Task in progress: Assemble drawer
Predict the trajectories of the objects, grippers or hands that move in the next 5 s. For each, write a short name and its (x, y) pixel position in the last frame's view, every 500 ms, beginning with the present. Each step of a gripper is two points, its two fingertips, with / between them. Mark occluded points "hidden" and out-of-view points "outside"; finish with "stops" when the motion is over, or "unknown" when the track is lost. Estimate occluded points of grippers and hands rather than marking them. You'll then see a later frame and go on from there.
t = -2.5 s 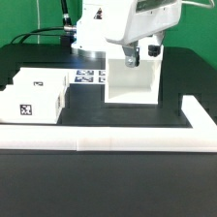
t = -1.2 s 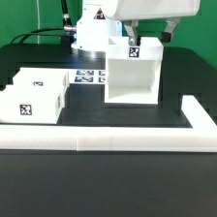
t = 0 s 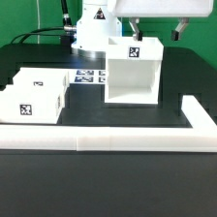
white drawer housing: (134, 70) (134, 70) (134, 70) (133, 71) (133, 72) (137, 80) (136, 90) (134, 93) (135, 92) (140, 90) (147, 90)
gripper: (141, 40)/(172, 40) (142, 47)/(172, 46) (144, 50)/(169, 49) (156, 50)/(157, 49) (156, 50)/(157, 49) (162, 57)/(164, 57) (162, 67)/(164, 67) (165, 68)/(167, 68) (165, 69)/(167, 69) (167, 68)/(169, 68) (169, 68)/(172, 68)

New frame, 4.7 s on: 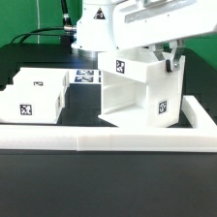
white drawer housing: (142, 90) (150, 90) (158, 90) (165, 92) (173, 95) stops
gripper: (166, 71)/(169, 70) (170, 68)/(173, 67) (168, 70)/(169, 70) (184, 74)/(185, 74) (186, 78)/(188, 78) (184, 79)/(190, 78) (181, 77)/(195, 75) (171, 62)/(192, 58) (156, 48)/(186, 39) (117, 56)/(156, 48) (106, 55)/(147, 48)

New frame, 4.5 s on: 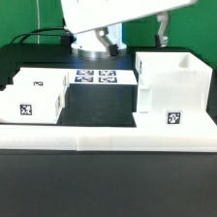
gripper: (117, 56)/(156, 48) (106, 55)/(147, 48) (66, 59)/(105, 55) (59, 61)/(98, 58) (37, 80)/(72, 78) (38, 83)/(72, 81) (39, 96)/(72, 94) (41, 106)/(75, 105) (43, 107)/(76, 107) (58, 107)/(60, 107) (58, 107)/(60, 107)

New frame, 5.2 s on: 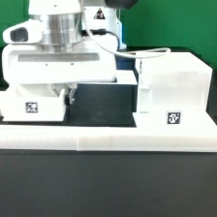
white drawer with knob: (35, 102) (42, 90) (49, 94) (64, 98) (74, 100) (84, 102) (94, 106) (99, 109) (110, 112) (118, 114) (120, 114)
gripper: (63, 104)/(65, 104) (67, 91)/(69, 91) (72, 94)/(74, 94) (77, 96)/(79, 95) (80, 96)/(81, 96) (77, 97)/(77, 96) (86, 100)/(86, 100) (90, 103)/(90, 102) (103, 107)/(103, 106) (104, 109)/(104, 108) (105, 108)/(105, 107)

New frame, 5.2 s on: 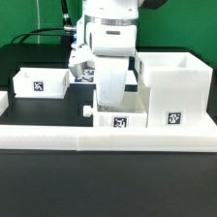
white drawer with knob: (119, 114) (120, 114) (123, 115) (126, 115) (128, 116) stops
gripper: (105, 109)/(105, 108) (106, 110)/(106, 109) (109, 109)/(109, 108) (111, 109)/(111, 109) (117, 111)/(117, 111) (117, 111)/(117, 108) (111, 92)/(112, 79) (83, 89)/(83, 74) (74, 100)/(73, 82) (78, 110)/(76, 91) (88, 113)/(83, 94)

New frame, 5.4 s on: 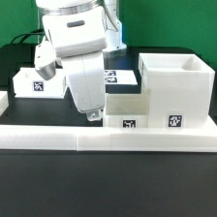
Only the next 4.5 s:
white drawer with knob: (128, 117) (129, 117) (131, 117) (137, 117) (149, 117) (149, 117) (149, 117) (150, 117) (153, 117) (157, 117)
gripper: (92, 116)/(87, 96) (93, 117)/(88, 96) (99, 119)/(95, 98) (101, 120)/(99, 99) (118, 122)/(112, 100) (116, 122)/(112, 100) (117, 122)/(112, 101) (118, 123)/(113, 102) (116, 125)/(114, 103) (126, 122)/(120, 100)

